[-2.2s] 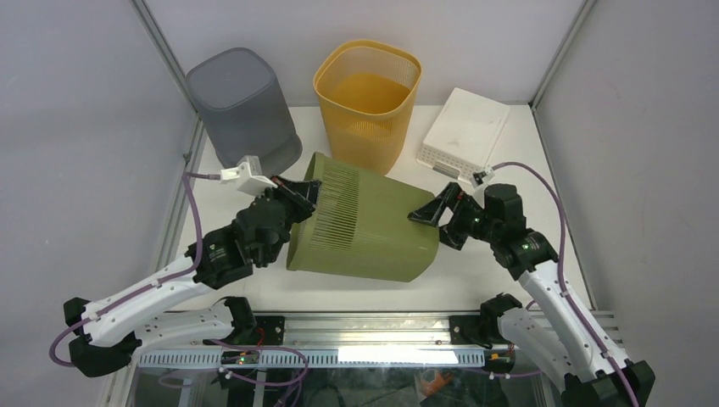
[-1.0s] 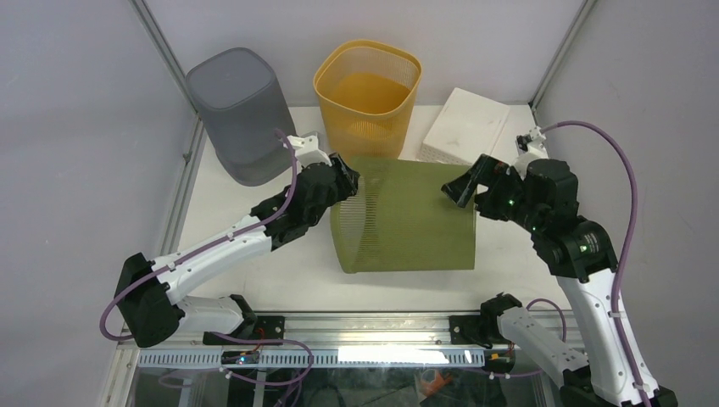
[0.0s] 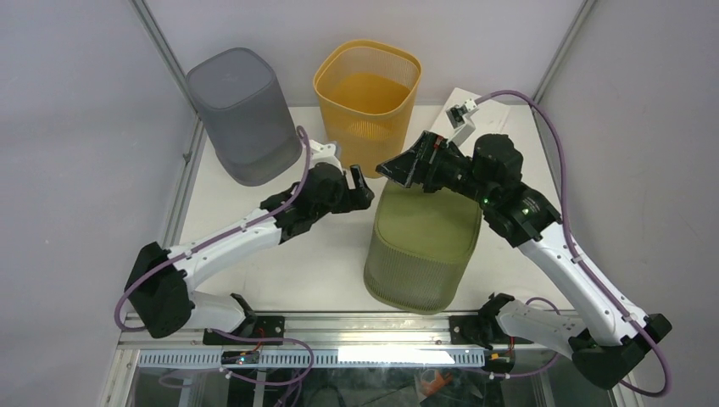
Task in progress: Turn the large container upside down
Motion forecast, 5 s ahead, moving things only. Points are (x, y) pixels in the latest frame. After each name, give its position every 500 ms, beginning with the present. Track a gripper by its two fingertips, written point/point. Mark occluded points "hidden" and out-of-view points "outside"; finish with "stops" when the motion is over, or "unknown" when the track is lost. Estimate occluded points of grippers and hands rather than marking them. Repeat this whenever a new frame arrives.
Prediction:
olive green bin: (424, 239) (425, 237) (450, 240) (479, 239) (504, 238) (519, 237) (519, 237) (533, 236) (539, 235) stops
orange bin: (366, 107) (366, 107) (366, 107) (366, 107) (366, 107) (366, 107) (366, 107) (367, 110) (358, 114) (349, 125) (361, 170)
robot's left gripper: (346, 197)/(371, 194) (344, 196)/(368, 197) (375, 236)/(398, 240) (428, 207)/(451, 210) (421, 204)/(446, 209) (380, 79)/(415, 88) (393, 101)/(423, 111) (395, 110)/(408, 116) (388, 107)/(389, 108) (347, 111)/(349, 111) (344, 168)/(345, 167)
robot's right gripper: (378, 166)/(399, 169) (443, 144)/(479, 143) (449, 149)/(487, 148) (448, 158)/(485, 157) (464, 161)/(502, 162) (460, 161)/(497, 167) (436, 168)/(472, 170) (445, 199)/(483, 202) (435, 185)/(473, 188) (427, 159)/(452, 167) (432, 175)/(458, 181)

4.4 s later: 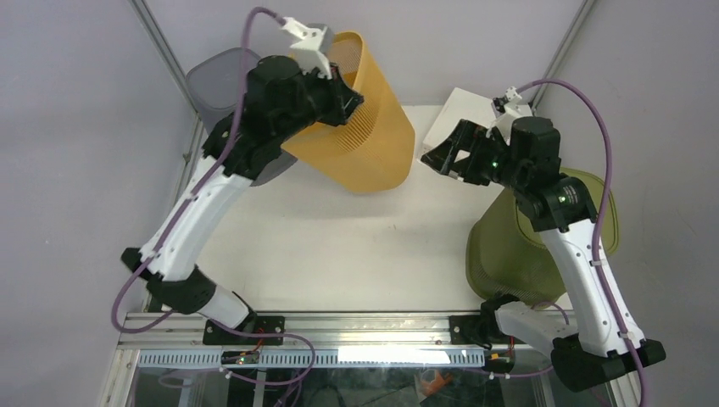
orange bin: (346, 116) (358, 160) (369, 202) (372, 203) (375, 203) (375, 203) (367, 204) stops
robot's left gripper: (359, 97)/(361, 97) (346, 165)/(347, 165) (329, 179)/(330, 179) (315, 201)/(331, 190) (303, 186)/(329, 175) (310, 183)/(336, 175) (318, 185)/(345, 178) (318, 186)/(345, 180) (299, 169)/(321, 163) (290, 192)/(307, 187) (299, 189)/(302, 189)
robot's right gripper: (424, 157)/(451, 165) (432, 173)/(458, 180) (417, 185)/(444, 189) (412, 190)/(443, 194) (412, 191)/(443, 196) (415, 188)/(447, 192) (403, 187)/(431, 190) (405, 164)/(430, 164) (411, 185)/(440, 191) (408, 193)/(436, 199) (402, 187)/(427, 194)

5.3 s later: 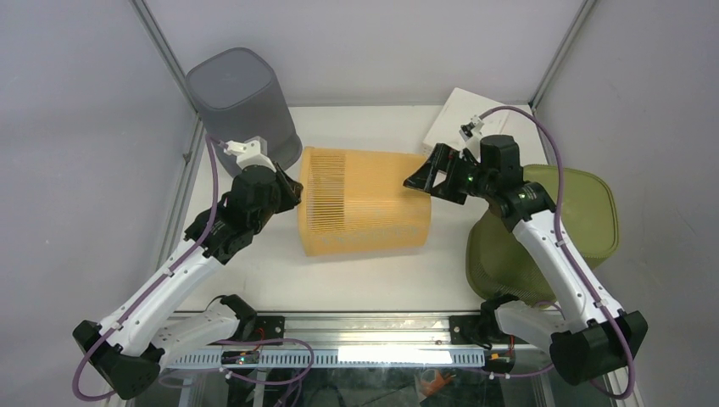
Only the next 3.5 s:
orange bin: (363, 201) (368, 195) (375, 190) (382, 184) (381, 184) (368, 169) (353, 134) (346, 117)
robot's left gripper: (298, 187)/(301, 186) (295, 186)/(297, 186) (321, 189)/(323, 189) (328, 199)/(330, 198) (319, 194)/(331, 192) (307, 194)/(329, 194) (299, 201)/(326, 201) (292, 193)/(323, 189)
robot's right gripper: (404, 183)/(427, 190) (404, 160)/(423, 168) (399, 152)/(413, 155) (375, 159)/(389, 163) (407, 174)/(430, 166) (387, 195)/(411, 196) (371, 111)/(400, 120) (428, 158)/(464, 162)

